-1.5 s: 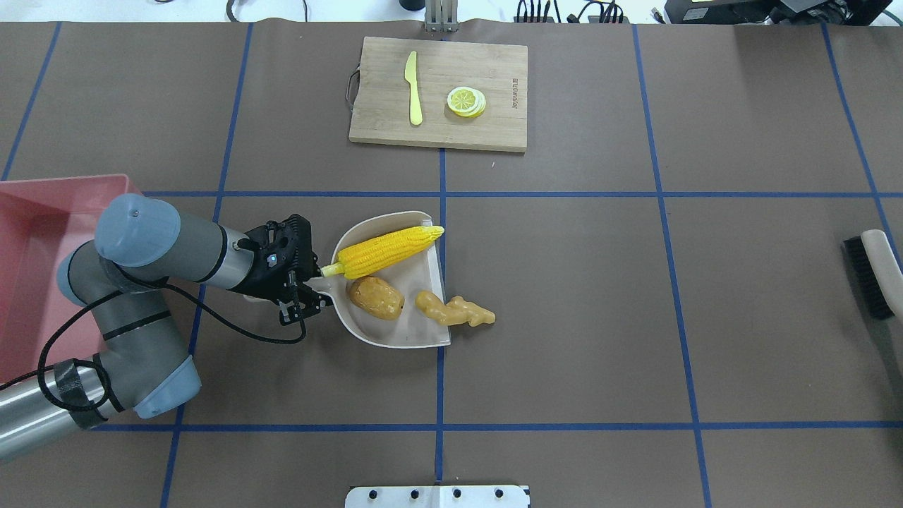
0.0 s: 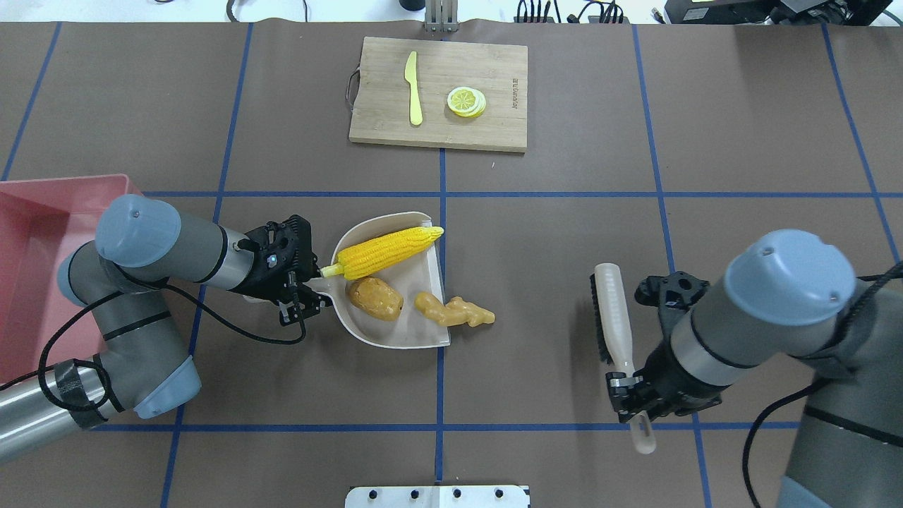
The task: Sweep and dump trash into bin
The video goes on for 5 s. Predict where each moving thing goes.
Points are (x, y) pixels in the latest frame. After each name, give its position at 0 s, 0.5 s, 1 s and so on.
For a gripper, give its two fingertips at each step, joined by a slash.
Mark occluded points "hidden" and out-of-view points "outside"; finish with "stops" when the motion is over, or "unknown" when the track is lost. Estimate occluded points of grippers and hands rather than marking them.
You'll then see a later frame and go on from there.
tan ginger root: (454, 310) (454, 310) (452, 310) (445, 309) (435, 310) hidden hidden hidden hidden (415, 294) (415, 284)
white brush with black bristles: (618, 349) (570, 359) (525, 368) (501, 365) (469, 359) (439, 351) (414, 342) (406, 315) (479, 276) (607, 243) (746, 241)
robot's right gripper: (619, 420)/(637, 421) (560, 450)/(579, 449) (522, 435)/(540, 435) (496, 430)/(514, 430) (462, 423)/(480, 424) (433, 417)/(451, 418) (403, 407)/(422, 409) (392, 384)/(411, 387) (438, 340)/(457, 343) (598, 309)/(617, 310) (753, 310)/(772, 309)

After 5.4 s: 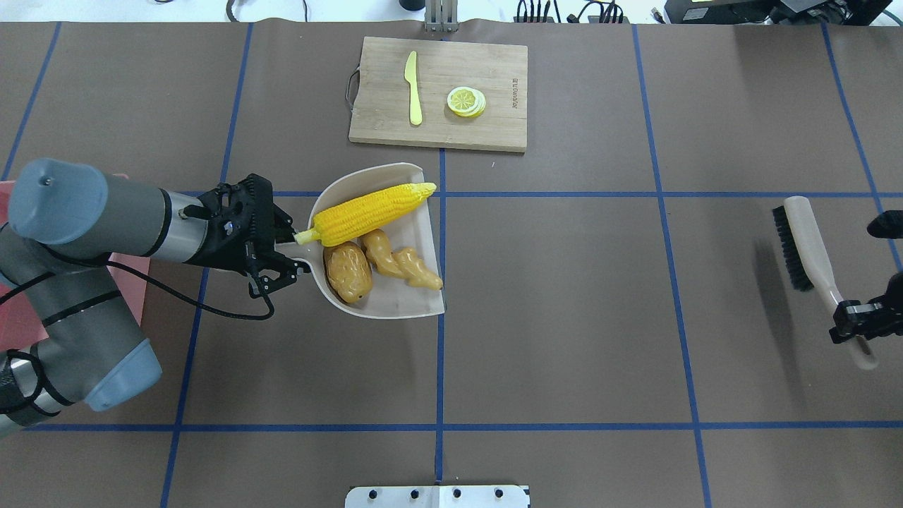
white dustpan: (360, 244) (288, 217) (174, 218) (40, 250) (11, 263) (0, 267) (0, 265) hidden hidden hidden hidden
yellow corn cob: (368, 214) (295, 189) (188, 197) (47, 229) hidden hidden hidden (1, 237) (68, 254) (89, 263) (88, 265)
brown potato: (347, 272) (279, 251) (177, 265) (32, 303) hidden hidden hidden hidden hidden hidden hidden
tan ginger root: (401, 261) (336, 239) (232, 251) (92, 284) (26, 298) hidden hidden (34, 277) (79, 321) (94, 341) (93, 346)
white brush with black bristles: (817, 272) (862, 284) (875, 290) stops
robot's left gripper: (315, 257)/(315, 258) (246, 231)/(246, 232) (132, 233)/(132, 234) outside outside outside outside outside outside outside outside
robot's right gripper: (831, 341)/(848, 341) (883, 360)/(897, 360) (896, 368)/outside (894, 367)/outside (902, 330)/outside outside outside outside outside stops

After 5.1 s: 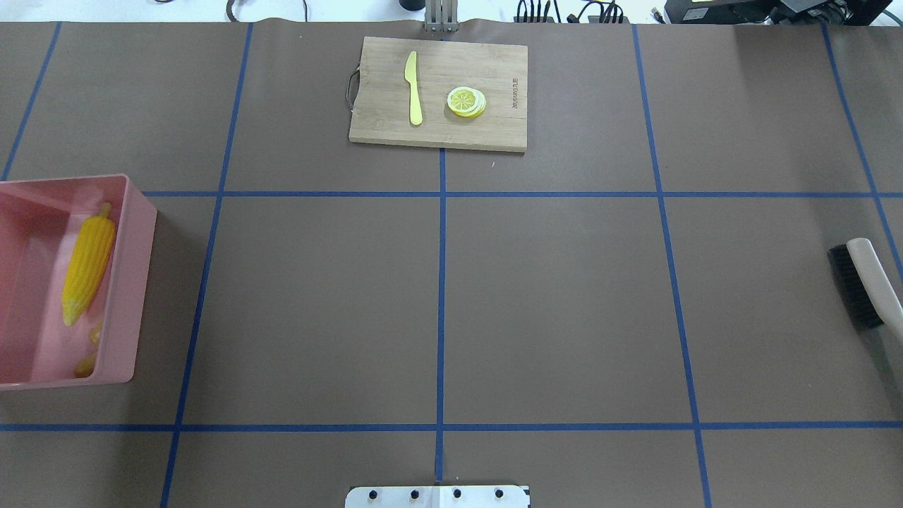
white dustpan: hidden hidden (3, 149) (44, 141) (126, 161) (239, 225) (319, 292) (351, 307) stops
brown potato: hidden (32, 252) (44, 236) (46, 236) (47, 236) (47, 236) hidden (47, 236) stops
robot's left gripper: outside outside outside outside (81, 172)/(81, 173) (206, 225)/(206, 226) (277, 289)/(277, 290) (309, 310)/(309, 310) (315, 304)/(315, 305) (312, 308)/(312, 309) (316, 312)/(316, 313)

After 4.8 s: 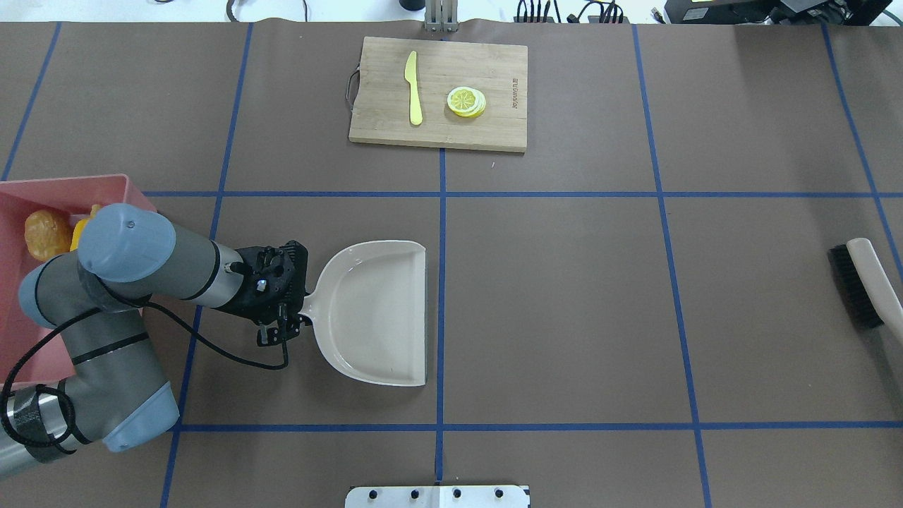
robot's left gripper: (315, 311)/(315, 312) (317, 313)/(317, 314) (321, 311)/(321, 312) (328, 307)/(328, 308) (325, 285)/(323, 322) (316, 276)/(311, 330) (281, 249)/(280, 306) (208, 173)/(221, 228) (115, 157)/(149, 197) outside outside

